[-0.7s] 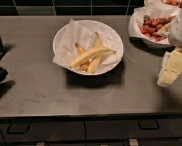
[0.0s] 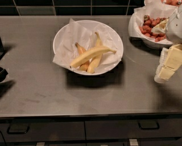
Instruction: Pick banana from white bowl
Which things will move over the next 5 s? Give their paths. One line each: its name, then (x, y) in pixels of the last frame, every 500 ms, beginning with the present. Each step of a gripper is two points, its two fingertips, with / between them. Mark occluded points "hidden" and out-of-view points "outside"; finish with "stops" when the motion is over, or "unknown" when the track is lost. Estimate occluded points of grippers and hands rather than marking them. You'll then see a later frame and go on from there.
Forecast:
robot gripper: (151, 31)/(158, 82) (137, 23)/(147, 72) (122, 16)/(137, 63) (111, 15)/(127, 60) (100, 13)/(118, 57) (91, 14)/(110, 55) (87, 17)/(104, 55) (83, 20)/(99, 55) (81, 26)/(96, 58) (79, 33)/(94, 63) (76, 40)/(92, 68)

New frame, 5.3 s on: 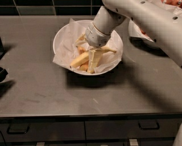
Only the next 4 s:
long yellow banana: (91, 54) (91, 55) (90, 56) (96, 53) (104, 46) (108, 41) (107, 40) (105, 39) (111, 39)
small orange-tinted banana: (84, 57) (84, 57) (84, 56) (88, 60) (91, 60) (94, 59) stops
pale yellow banana: (97, 55) (97, 55) (97, 55) (102, 56) (107, 57) (109, 57) stops
white bowl with paper liner: (88, 48) (88, 48) (88, 48) (92, 48) (96, 49) (99, 50) stops
robot gripper: (76, 44)/(90, 71) (76, 49)/(89, 72) (77, 54)/(87, 71) (84, 51)/(88, 63) (92, 41)/(94, 53) (97, 33)/(97, 45) (97, 31)/(96, 44) (97, 29)/(94, 42) (102, 27)/(97, 41)

